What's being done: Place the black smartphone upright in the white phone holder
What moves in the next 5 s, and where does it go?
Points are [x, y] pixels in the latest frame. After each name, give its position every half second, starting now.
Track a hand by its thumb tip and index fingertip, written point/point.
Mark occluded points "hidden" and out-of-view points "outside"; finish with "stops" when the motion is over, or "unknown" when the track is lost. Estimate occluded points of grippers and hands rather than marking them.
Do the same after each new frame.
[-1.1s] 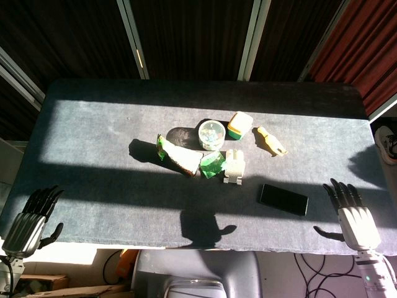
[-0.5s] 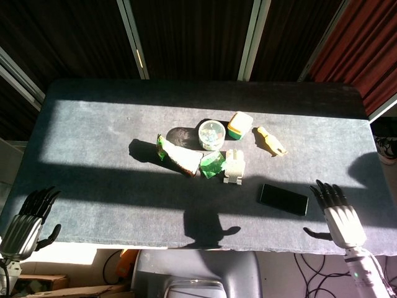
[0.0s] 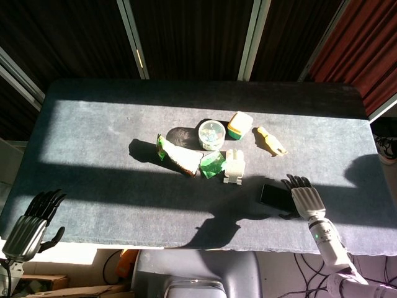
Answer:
black smartphone: [284, 200] [284, 200] [286, 200] [289, 201] [290, 201] [292, 194] [288, 169] [259, 153] [250, 156] [245, 160] [239, 166]
right robot hand: [279, 215]/[282, 181] [277, 211]/[281, 182] [278, 211]/[283, 184] [281, 213]/[287, 185] [282, 213]/[289, 187] [284, 207]/[287, 180] [282, 182]/[274, 158] [266, 162]/[243, 147] [261, 160]/[237, 149] [256, 164]/[233, 153] [251, 168]/[227, 158]

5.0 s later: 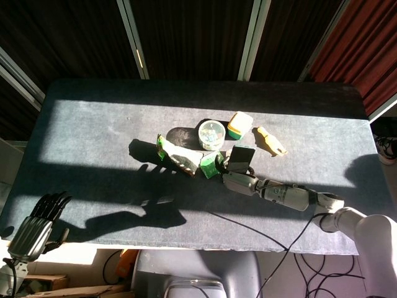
right robot hand: [251, 168]/[227, 158] [250, 169]/[226, 160] [250, 169]/[226, 159] [251, 168]/[227, 159] [250, 168]/[223, 159] [250, 167]/[217, 159] [249, 166]/[210, 160] [248, 166]/[207, 158] [247, 166]/[204, 159] [246, 169]/[206, 161] [251, 182]/[227, 172]

